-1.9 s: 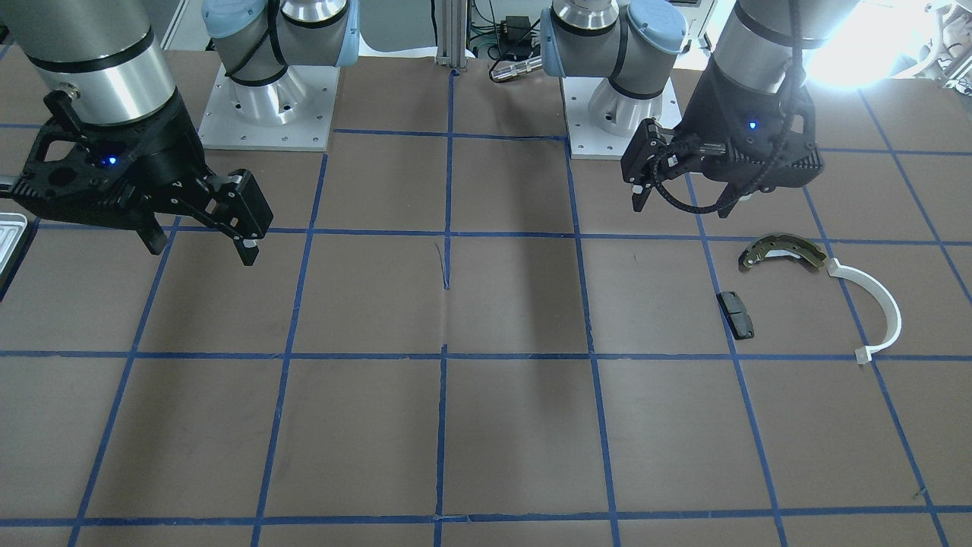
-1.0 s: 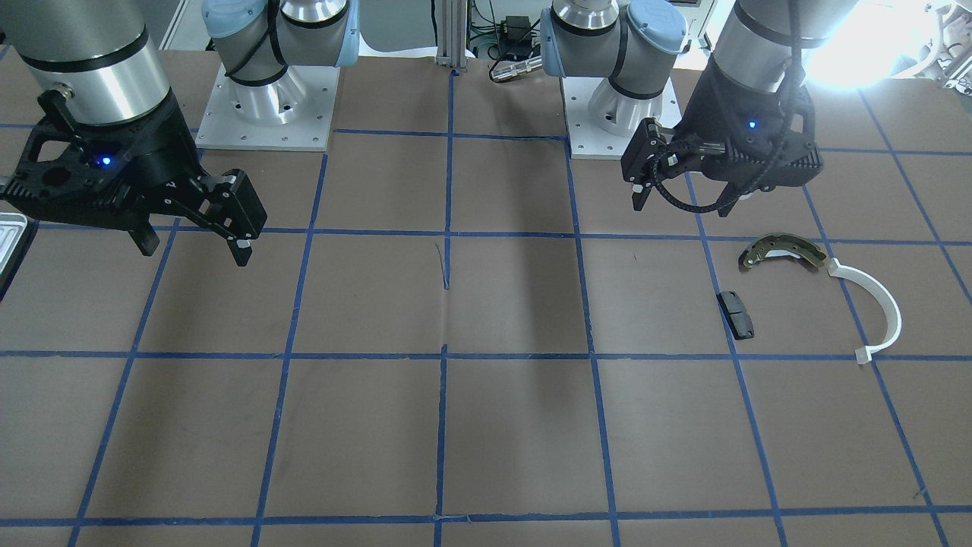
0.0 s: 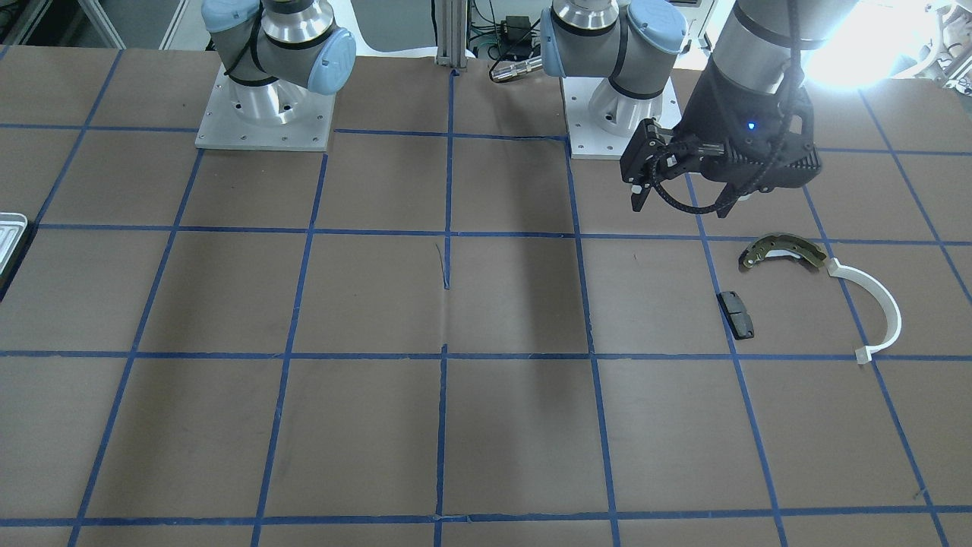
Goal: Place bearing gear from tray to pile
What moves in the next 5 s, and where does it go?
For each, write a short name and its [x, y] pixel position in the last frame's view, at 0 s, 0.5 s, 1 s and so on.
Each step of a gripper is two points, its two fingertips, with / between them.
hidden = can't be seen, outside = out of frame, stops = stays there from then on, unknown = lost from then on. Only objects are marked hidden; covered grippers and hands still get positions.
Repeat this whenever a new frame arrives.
robot's right gripper: outside outside outside outside outside outside outside outside outside [78, 214]/[63, 209] [267, 244]/[254, 237]

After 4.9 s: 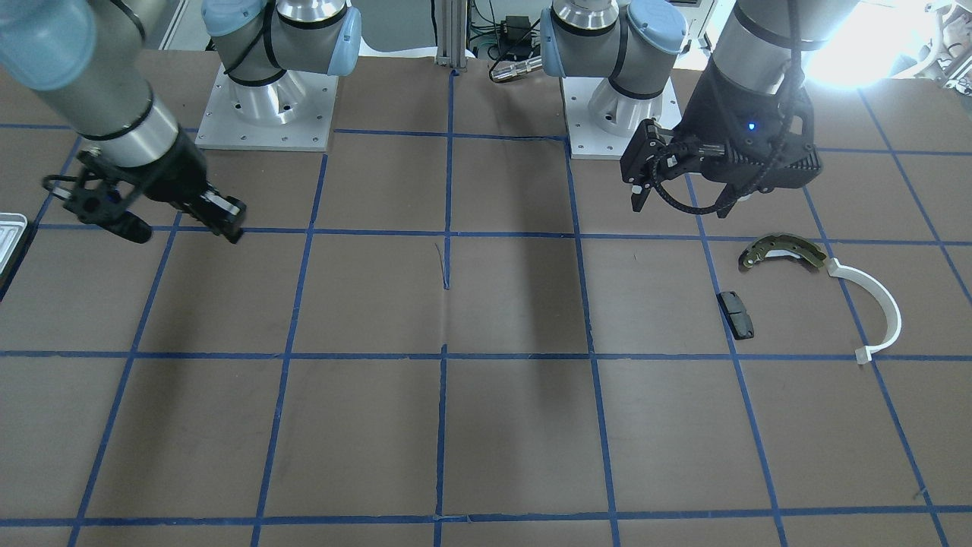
robot's left gripper: [713, 213]/[637, 208] [713, 213]/[637, 208] [715, 213]/[639, 208] [712, 202]/[639, 198] [688, 229]/[618, 226] [602, 300]/[535, 295] [509, 334]/[450, 331] [465, 342]/[410, 345] [457, 343]/[408, 346] [458, 336]/[411, 339] [446, 341]/[426, 342]
robot's right gripper: [240, 236]/[227, 230] [392, 295]/[380, 288] [430, 318]/[418, 312] [436, 331]/[404, 315] [323, 304]/[267, 286] [107, 249]/[39, 236] outside outside outside outside outside

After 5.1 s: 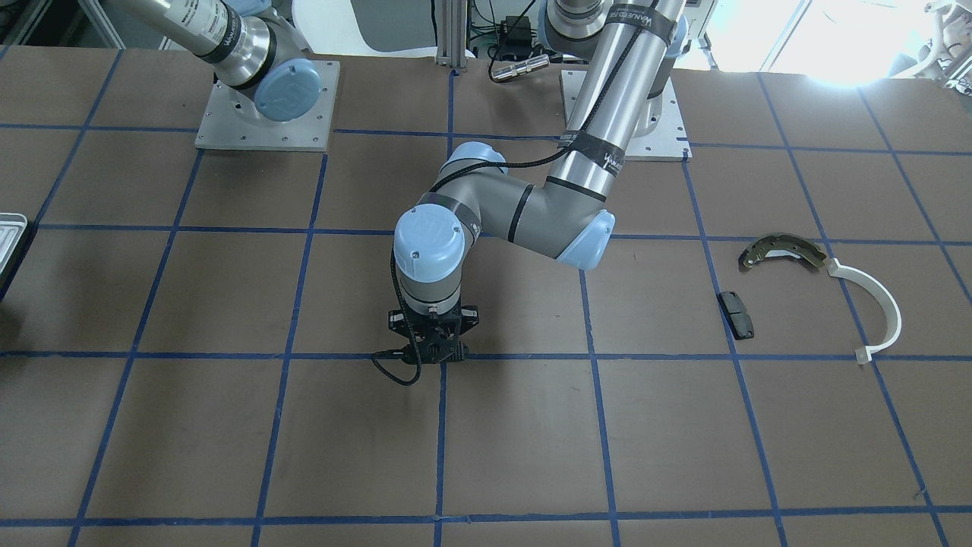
robot's left gripper: [445, 341]/[428, 342] [479, 345]/[464, 347] [618, 339]/[602, 340] [733, 323]/[718, 323] [791, 319]/[777, 319] [796, 314]/[761, 312] [793, 318]/[735, 313] [722, 322]/[661, 320] [686, 323]/[626, 319] [599, 327]/[540, 321] [492, 328]/[435, 325]
robot's right gripper: outside outside outside outside [93, 218]/[78, 215] [246, 237]/[233, 231] [378, 291]/[367, 284] [433, 322]/[423, 316] [444, 339]/[416, 324] [386, 352]/[326, 329] [251, 249]/[175, 229]

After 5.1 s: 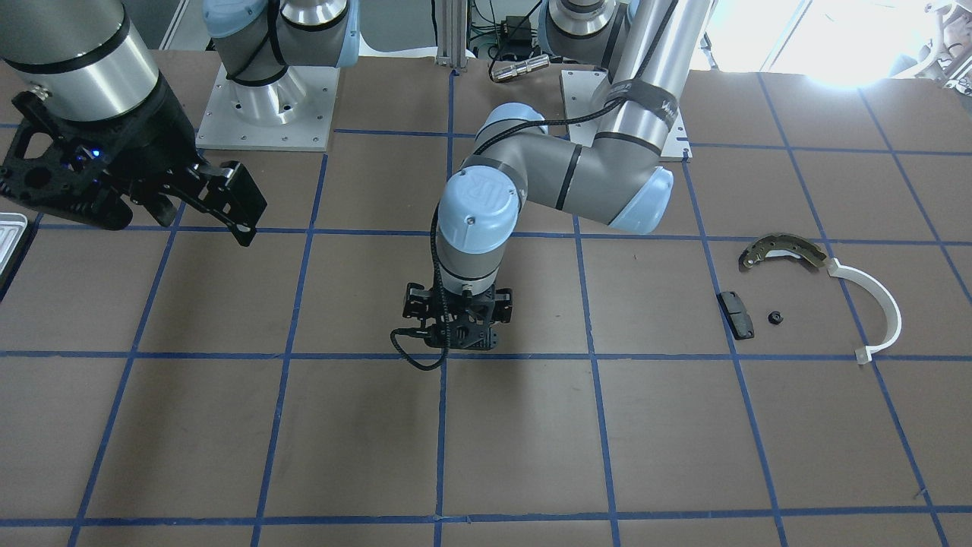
robot's left gripper: [484, 328]/[428, 326] [470, 328]/[418, 328] [465, 335]/[417, 335] [450, 337]/[435, 337] [505, 344]/[491, 344] [675, 337]/[660, 335] [805, 329]/[792, 327] [828, 325]/[816, 324] [817, 326]/[805, 325] [806, 325]/[796, 324] [814, 325]/[790, 323]
robot's right gripper: [249, 237]/[174, 218] [250, 233]/[173, 222] [262, 223]/[185, 214] [265, 220]/[189, 211] stops

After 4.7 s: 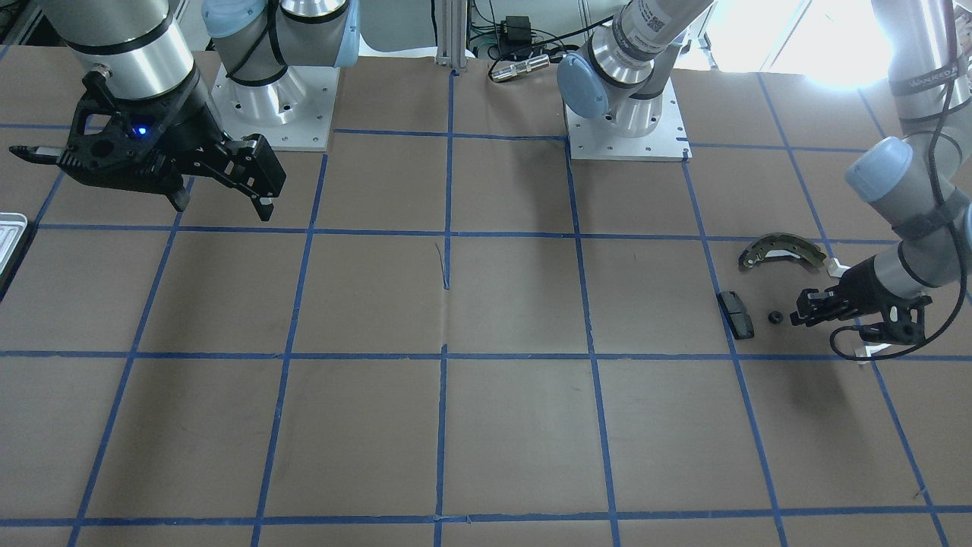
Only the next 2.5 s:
robot's left gripper: [804, 323]/[793, 322] [821, 325]/[790, 322] [834, 334]/[780, 328] [771, 288]/[705, 287] [710, 214]/[637, 212] [696, 199]/[623, 196]

